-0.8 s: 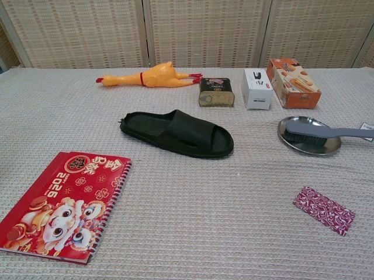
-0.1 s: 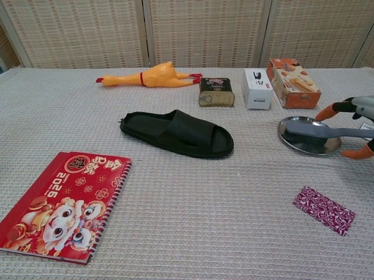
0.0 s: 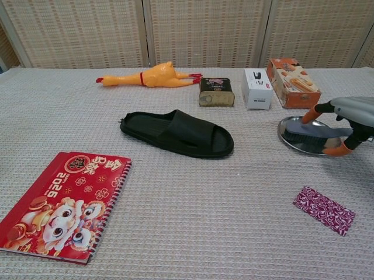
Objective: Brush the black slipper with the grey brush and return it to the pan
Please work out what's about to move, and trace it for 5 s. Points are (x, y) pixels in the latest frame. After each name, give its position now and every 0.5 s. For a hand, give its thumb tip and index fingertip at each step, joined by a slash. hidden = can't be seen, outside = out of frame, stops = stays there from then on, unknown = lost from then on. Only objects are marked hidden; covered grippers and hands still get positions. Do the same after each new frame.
grey brush: (325, 133) (326, 132) (326, 132) (325, 134) (322, 132) (304, 120) (263, 103) (223, 111) (208, 116) (223, 118) (210, 116)
right robot hand: (323, 152)/(302, 121) (315, 142)/(300, 118) (317, 139)/(305, 118) (314, 140)/(307, 122) (307, 138)/(305, 122) (288, 125)/(288, 109) (246, 108)/(246, 91) (208, 119)/(207, 101) (193, 124)/(193, 106) (208, 126)/(207, 108) (195, 125)/(195, 107)

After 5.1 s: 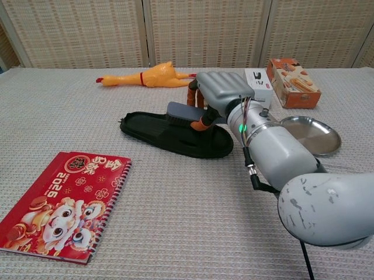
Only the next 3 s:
grey brush: (206, 116) (227, 120) (243, 98) (303, 104) (335, 129) (331, 139) (326, 132)
right robot hand: (191, 125)/(191, 106) (212, 128)/(210, 110) (227, 106)/(225, 87) (290, 112)/(284, 95) (323, 138)/(315, 121) (320, 147)/(311, 130) (322, 139)/(303, 107)

